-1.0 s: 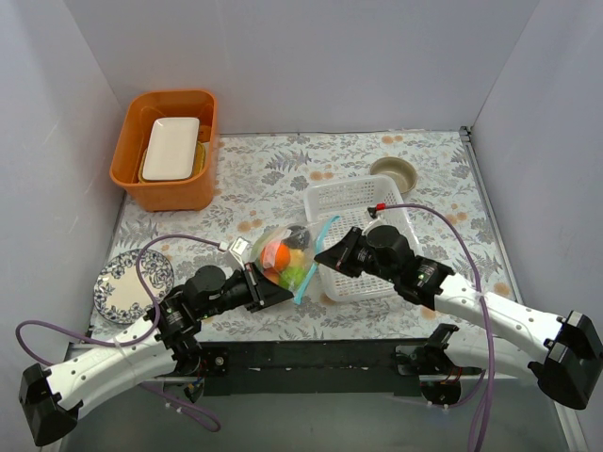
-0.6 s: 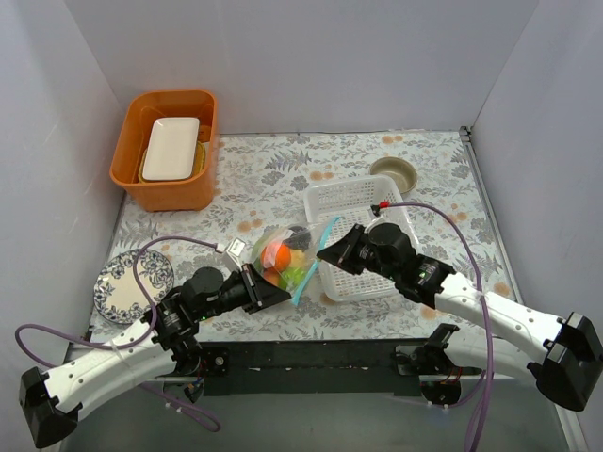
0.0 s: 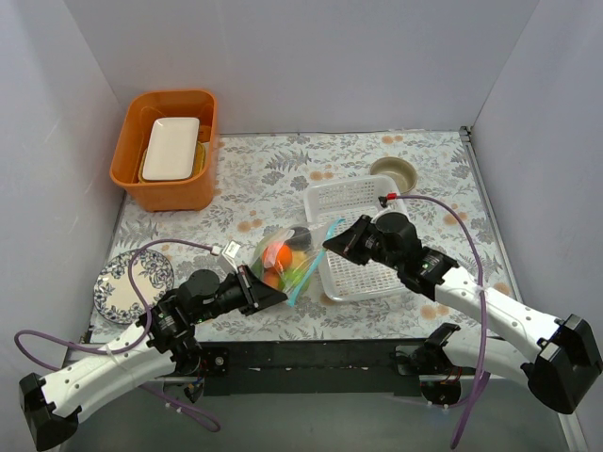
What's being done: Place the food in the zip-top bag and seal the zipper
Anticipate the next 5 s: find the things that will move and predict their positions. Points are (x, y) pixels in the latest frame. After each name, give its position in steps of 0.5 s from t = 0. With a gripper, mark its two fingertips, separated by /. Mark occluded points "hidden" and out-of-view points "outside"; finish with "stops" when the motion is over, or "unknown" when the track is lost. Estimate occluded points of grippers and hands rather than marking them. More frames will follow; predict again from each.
robot's right gripper: (327, 242)/(327, 242) (337, 232)/(338, 232) (344, 227)/(345, 228) (345, 224)/(346, 225) (346, 219)/(347, 221) (352, 217)/(356, 220) (350, 222)/(359, 231) (344, 230)/(348, 235) (343, 232)/(345, 234) stops

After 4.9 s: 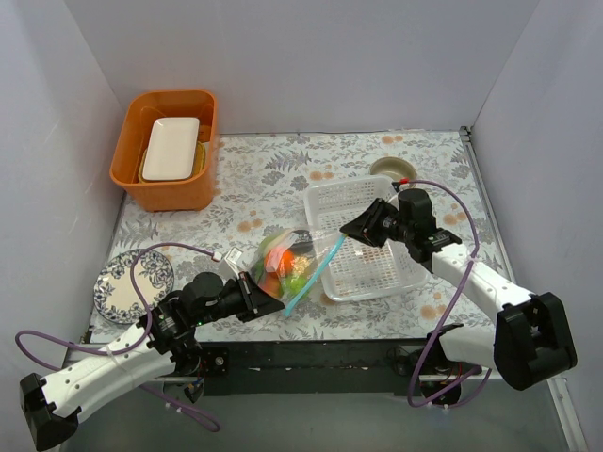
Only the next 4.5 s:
robot's left gripper: (283, 305)/(284, 304) (283, 305)/(284, 304) (283, 305)/(284, 305) (283, 304)/(284, 303) (274, 305)/(289, 298) (263, 259)/(292, 257) (250, 204)/(281, 199) (221, 195)/(249, 186) (227, 195)/(253, 188) (216, 191)/(244, 181)
robot's right gripper: (342, 228)/(345, 231) (343, 232)/(346, 234) (345, 234)/(345, 235) (345, 231)/(345, 231) (352, 215)/(368, 228) (380, 203)/(403, 212) (390, 207)/(417, 213) (397, 206)/(425, 210) (405, 204)/(436, 208) (417, 196)/(450, 202)

